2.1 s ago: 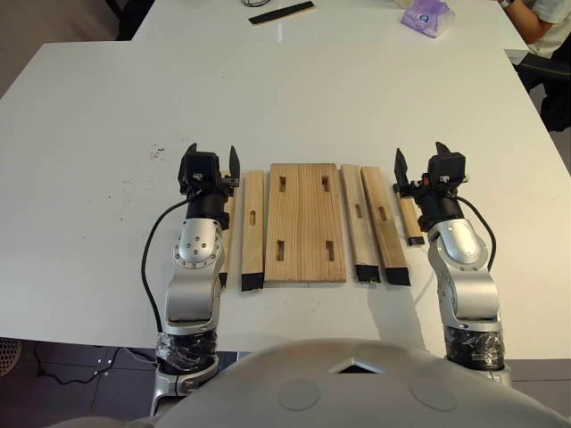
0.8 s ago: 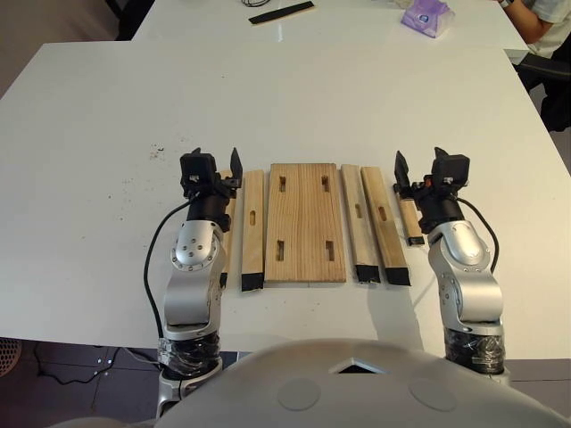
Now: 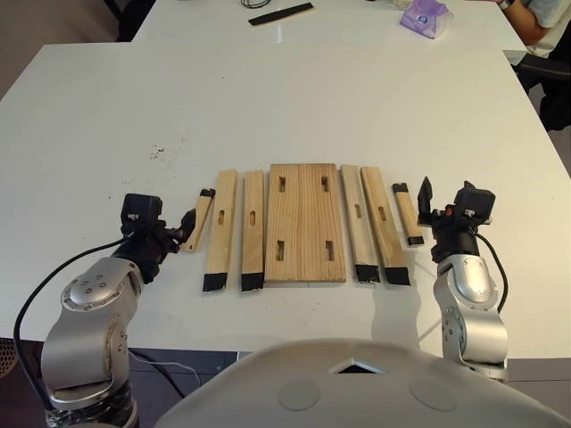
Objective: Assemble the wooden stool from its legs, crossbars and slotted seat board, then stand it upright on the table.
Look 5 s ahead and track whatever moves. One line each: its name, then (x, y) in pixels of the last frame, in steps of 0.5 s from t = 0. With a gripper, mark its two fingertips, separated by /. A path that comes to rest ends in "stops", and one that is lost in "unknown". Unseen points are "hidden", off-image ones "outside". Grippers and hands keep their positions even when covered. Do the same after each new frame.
short wooden crossbar: (197, 223) (197, 223) (197, 223) (183, 180) (332, 76) (377, 139) (378, 161) (369, 174) (377, 159) (393, 161) (412, 188)
left gripper: (155, 206)/(194, 209) (175, 227)/(209, 233) (186, 226)/(205, 229) (171, 185)/(191, 185) (297, 108)/(318, 126) (336, 157)/(347, 184) (341, 175)/(350, 203) (337, 186)/(346, 212) (314, 145)/(329, 169) (292, 127)/(313, 148) (278, 141)/(303, 159)
right gripper: (426, 177)/(466, 181) (432, 152)/(474, 155) (426, 158)/(468, 159) (432, 131)/(475, 128) (376, 148)/(380, 111) (357, 193)/(349, 143) (356, 197)/(347, 153) (360, 190)/(352, 158) (368, 170)/(367, 144) (385, 171)/(386, 149) (405, 198)/(404, 178)

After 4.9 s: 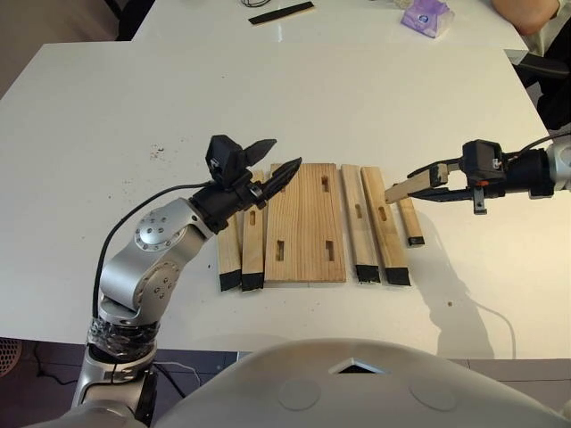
short wooden crossbar: (415, 185) (399, 200) (405, 195) (414, 187) (415, 203) (408, 214) (396, 209) (399, 210) (398, 193) stops
slotted wooden leg: (385, 225) (385, 225) (389, 222) (391, 222) (394, 229) (395, 237) (388, 235) (388, 235) (386, 219) stops
left gripper: (277, 140)/(302, 158) (285, 146)/(310, 164) (286, 148)/(311, 166) (287, 145)/(313, 163) (290, 143)/(316, 160) (291, 145)/(317, 162) (293, 146)/(318, 163) (295, 146)/(320, 164) (293, 142)/(318, 158) (292, 140)/(317, 156) (298, 145)/(322, 163)
right gripper: (408, 195)/(407, 176) (393, 209)/(394, 189) (398, 205)/(399, 186) (406, 197)/(407, 179) (408, 212)/(407, 195) (402, 224)/(399, 207) (388, 220)/(386, 203) (390, 220)/(391, 201) (389, 176)/(396, 151) (368, 130)/(380, 100) (366, 140)/(380, 113)

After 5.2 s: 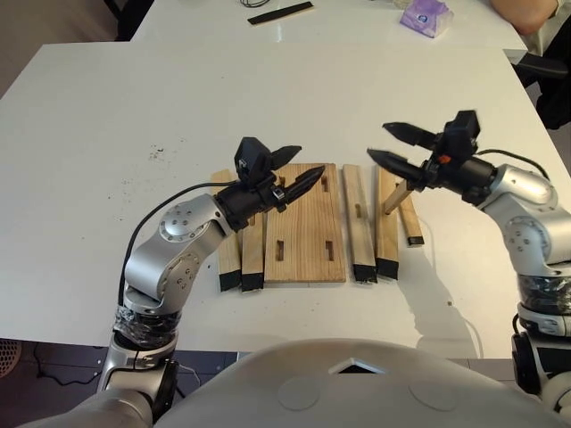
short wooden crossbar: (396, 193) (393, 192) (393, 188) (390, 181) (389, 179) (389, 179) (390, 179) (390, 178) (434, 115) (489, 36) (467, 58)
slotted wooden leg: (386, 219) (385, 218) (385, 213) (385, 206) (384, 204) (384, 204) (383, 204) (383, 203) (384, 145) (386, 73) (358, 99)
left gripper: (302, 147)/(325, 166) (291, 147)/(315, 164) (291, 151)/(314, 167) (289, 156)/(314, 171) (285, 160)/(310, 174) (283, 162)/(309, 175) (287, 163)/(312, 176) (290, 165)/(316, 178) (315, 144)/(341, 170) (345, 118)/(372, 160) (359, 128)/(384, 166)
right gripper: (367, 150)/(382, 125) (379, 258)/(383, 225) (377, 249)/(383, 221) (387, 238)/(395, 212) (389, 226)/(406, 205) (389, 216)/(412, 202) (385, 220)/(408, 208) (382, 223)/(404, 214) (406, 191)/(422, 174) (435, 151)/(443, 125) (417, 174)/(422, 146)

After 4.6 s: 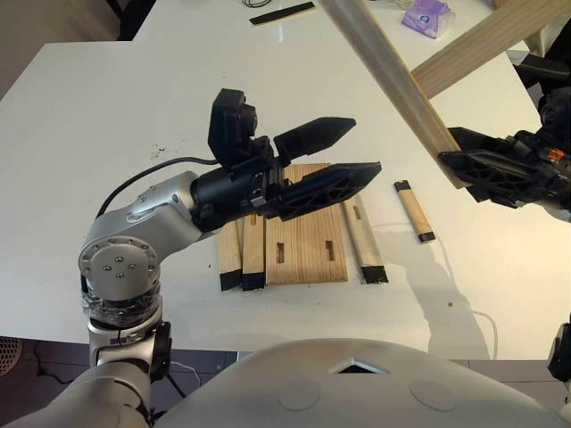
short wooden crossbar: (495, 37) (460, 63) (434, 82) (406, 101) (377, 119) (348, 138) (307, 204) (304, 227) (309, 227) (312, 223) (312, 220)
slotted wooden seat board: (303, 224) (303, 224) (303, 224) (303, 224) (303, 224) (303, 224) (303, 224) (303, 224) (305, 217) (307, 211) (308, 208)
slotted wooden leg: (386, 73) (351, 105) (327, 132) (308, 137) (288, 142) (269, 147) (236, 198) (238, 220) (247, 223) (252, 222) (251, 220)
left gripper: (356, 121)/(381, 166) (359, 129)/(384, 166) (357, 143)/(389, 171) (336, 141)/(361, 169) (315, 138)/(333, 167) (294, 136)/(305, 165) (265, 188)/(266, 220) (264, 209)/(266, 241) (271, 211)/(273, 242) (260, 213)/(268, 241) (235, 216)/(251, 241)
right gripper: (438, 156)/(446, 128) (411, 178)/(417, 150) (393, 196)/(397, 167) (399, 191)/(405, 166) (406, 185)/(413, 165) (412, 180)/(421, 164) (418, 186)/(430, 173) (416, 185)/(429, 172) (410, 186)/(423, 172) (414, 194)/(429, 181) (427, 208)/(443, 196)

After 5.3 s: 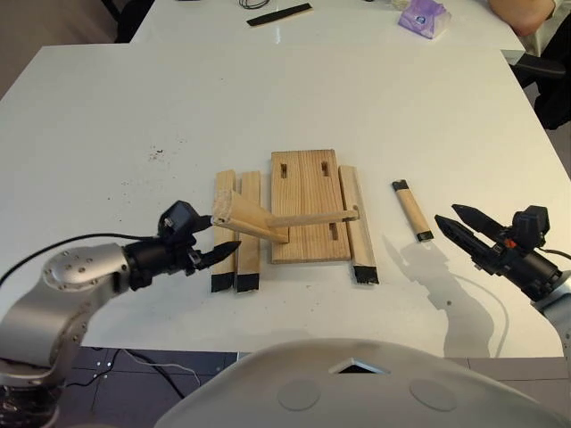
slotted wooden leg: (224, 230) (223, 230) (214, 221) (219, 132) (228, 22) (327, 52) (408, 75) (417, 68) (451, 78) (417, 169) (403, 197)
left gripper: (219, 218)/(241, 242) (212, 242)/(234, 259) (201, 228)/(221, 240) (212, 124)/(236, 134) (227, 0)/(257, 9) (274, 65)/(299, 98) (313, 109)/(333, 161) (320, 72)/(336, 121) (250, 23)/(276, 55) (237, 143)/(244, 174) (244, 187)/(247, 218)
right gripper: (434, 216)/(451, 205) (429, 219)/(445, 209) (426, 214)/(444, 204) (430, 159)/(443, 143) (434, 92)/(443, 69) (402, 96)/(398, 57) (375, 97)/(363, 47) (374, 90)/(369, 44) (410, 99)/(416, 65) (386, 189)/(388, 159) (375, 217)/(376, 187)

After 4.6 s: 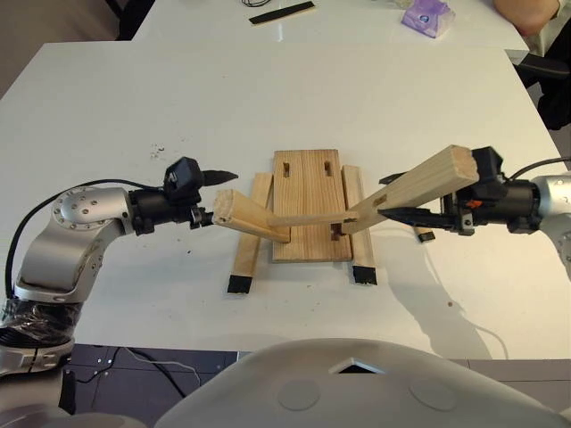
short wooden crossbar: (312, 218) (313, 220) (313, 221) (313, 222) (313, 219) (311, 213) (311, 210) (310, 210) stops
slotted wooden leg: (406, 192) (403, 199) (399, 205) (396, 212) (384, 212) (374, 205) (373, 201) (373, 201) stops
slotted wooden leg: (250, 218) (250, 218) (250, 218) (250, 218) (250, 215) (249, 209) (251, 204) (249, 203) (244, 203) stops
left gripper: (238, 176)/(239, 207) (245, 190)/(249, 220) (252, 205)/(259, 234) (259, 219)/(269, 247) (263, 217)/(274, 244) (262, 212)/(275, 238) (242, 165)/(255, 192) (226, 113)/(239, 141) (222, 77)/(234, 105) (218, 40)/(229, 70) (217, 149)/(224, 178)
right gripper: (377, 211)/(378, 181) (375, 218)/(375, 188) (372, 225)/(372, 195) (369, 232)/(368, 202) (359, 232)/(358, 203) (350, 225)/(349, 197) (349, 221)/(348, 194) (348, 220)/(348, 193) (345, 219)/(344, 192) (341, 218)/(340, 191) (345, 219)/(345, 192)

